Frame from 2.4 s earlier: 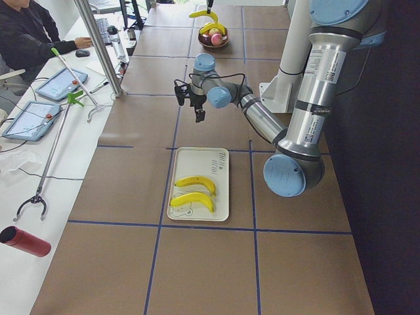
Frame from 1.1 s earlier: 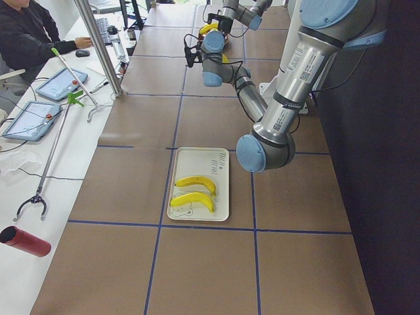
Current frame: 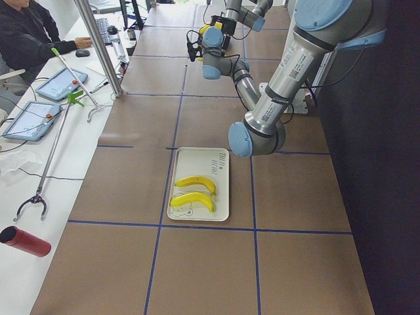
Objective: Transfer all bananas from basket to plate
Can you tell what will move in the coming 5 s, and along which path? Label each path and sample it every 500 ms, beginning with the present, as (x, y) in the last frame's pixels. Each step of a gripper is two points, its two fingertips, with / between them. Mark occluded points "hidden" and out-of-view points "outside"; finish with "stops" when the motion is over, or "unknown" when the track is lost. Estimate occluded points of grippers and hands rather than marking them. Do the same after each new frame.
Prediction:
yellow banana: (214, 59) (214, 59) (213, 60) (204, 76) (199, 111) (198, 150) (200, 163) (201, 171) stops
robot's left gripper: (207, 65)/(204, 49) (208, 62)/(207, 55) (208, 61)/(206, 56) (195, 74)/(193, 69) (186, 115)/(185, 111) (189, 157)/(188, 152) (193, 171)/(190, 166) (193, 171)/(188, 160) (188, 153)/(183, 140) (192, 116)/(187, 102) (199, 103)/(194, 90)
robot's right gripper: (222, 58)/(221, 59) (223, 58)/(222, 59) (224, 55)/(221, 57) (225, 50)/(221, 53) (225, 48)/(222, 51) (224, 48)/(221, 51) (224, 49)/(221, 52) (224, 49)/(221, 52) (220, 46)/(219, 48) (213, 31)/(214, 32) (218, 20)/(219, 19)

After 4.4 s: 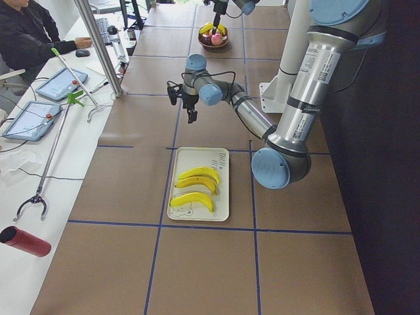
yellow banana: (213, 28) (213, 28) (213, 28) (213, 28) (213, 28) (213, 28) (213, 28) (213, 28) (208, 22) (203, 16) (203, 27)
robot's left gripper: (190, 123)/(185, 109) (198, 104)/(192, 91) (202, 102)/(197, 89) (203, 102)/(197, 88) (203, 102)/(197, 88) (203, 102)/(197, 88) (203, 102)/(197, 88) (203, 102)/(198, 89) (203, 103)/(198, 89) (203, 102)/(198, 89) (204, 96)/(199, 82)
robot's right gripper: (214, 35)/(214, 35) (218, 22)/(218, 21) (221, 16)/(222, 15) (222, 18)/(223, 16) (219, 21)/(221, 18) (219, 25)/(220, 22) (219, 26)/(221, 23) (218, 28)/(220, 26) (217, 27)/(218, 26) (211, 17)/(212, 16) (202, 26)/(202, 26)

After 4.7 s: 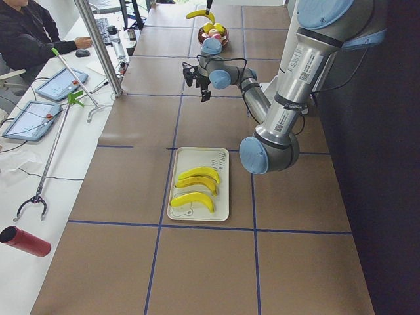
yellow banana: (201, 14) (203, 33) (205, 52) (208, 63) (213, 64) (213, 64) (213, 63) (210, 75) (206, 99) (202, 123) (199, 143)
robot's left gripper: (203, 102)/(198, 88) (205, 90)/(200, 76) (209, 77)/(205, 61) (208, 71)/(204, 55) (204, 70)/(200, 55) (210, 70)/(206, 55) (209, 65)/(207, 59) (207, 65)/(206, 60) (197, 83)/(195, 78) (191, 120)/(190, 116) (193, 149)/(192, 145)
robot's right gripper: (208, 16)/(207, 15) (202, 36)/(201, 36) (212, 59)/(211, 59) (222, 63)/(220, 63) (224, 63)/(222, 64) (224, 63)/(223, 64) (225, 62)/(223, 63) (227, 54)/(223, 57) (227, 50)/(224, 53) (221, 46)/(219, 47) (217, 45)/(216, 46)

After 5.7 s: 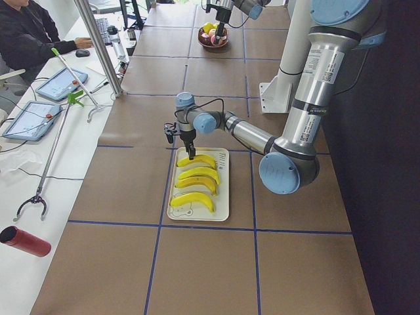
robot's left gripper: (192, 159)/(190, 153) (185, 148)/(182, 135) (176, 144)/(177, 130) (180, 168)/(179, 150) (187, 195)/(188, 174) (197, 214)/(197, 190) (198, 223)/(199, 199) (197, 226)/(199, 202) stops
robot's right gripper: (217, 45)/(216, 45) (212, 40)/(211, 39) (208, 27)/(206, 23) (206, 11)/(203, 7) (210, 7)/(207, 3) (210, 6)/(207, 3) (210, 7)/(208, 3) (211, 7)/(210, 3) (210, 6)/(209, 1) (211, 1)/outside (212, 1)/outside

